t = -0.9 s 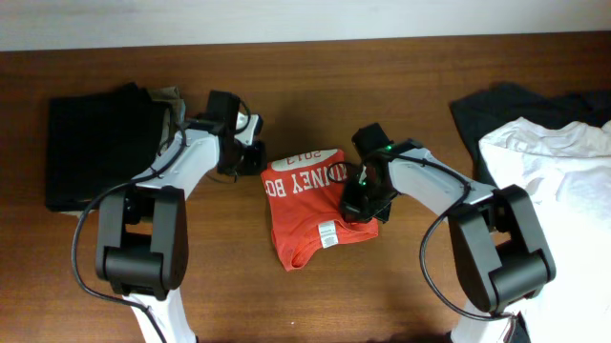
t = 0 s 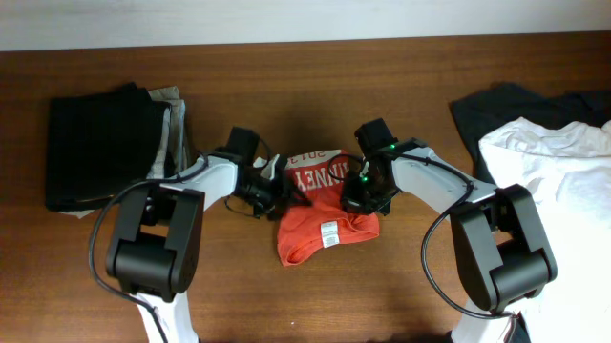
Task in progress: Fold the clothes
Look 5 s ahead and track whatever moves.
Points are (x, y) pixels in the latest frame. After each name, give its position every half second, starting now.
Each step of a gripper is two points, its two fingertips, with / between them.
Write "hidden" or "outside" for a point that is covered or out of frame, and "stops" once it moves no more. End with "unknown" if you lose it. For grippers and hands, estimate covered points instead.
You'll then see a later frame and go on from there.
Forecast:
red T-shirt with white lettering: (322, 205) (225, 174) (128, 143) (112, 136) (118, 134) (118, 139) stops
robot's left gripper: (300, 211)/(313, 202) (191, 98)/(192, 97) (109, 140)/(110, 138) (101, 191)/(126, 160) (150, 164)/(155, 150) (139, 165)/(139, 165) (117, 119)/(182, 136) (114, 177)/(185, 192) (115, 186)/(186, 201) stops
robot's right gripper: (346, 210)/(346, 210) (373, 173)/(373, 173) (377, 186)/(377, 186) (378, 184)/(378, 184) (379, 186)/(379, 186) (377, 184)/(378, 184) (411, 149)/(422, 147) (461, 227)/(525, 202) (455, 191)/(516, 186) (425, 211)/(473, 208) (425, 209)/(473, 206)

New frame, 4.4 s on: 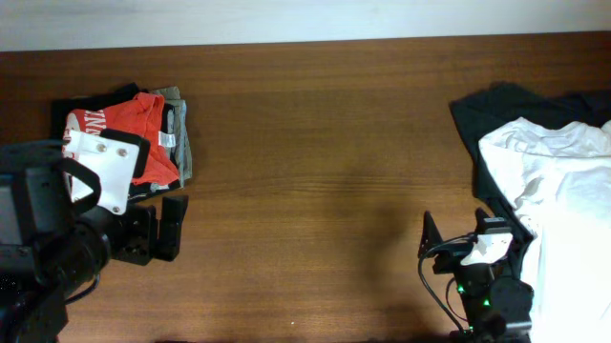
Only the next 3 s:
robot's left gripper: (115, 186)/(185, 201) (115, 186)/(185, 201) (116, 127)/(188, 143) (159, 205)/(217, 216) (162, 215)/(215, 219) stops

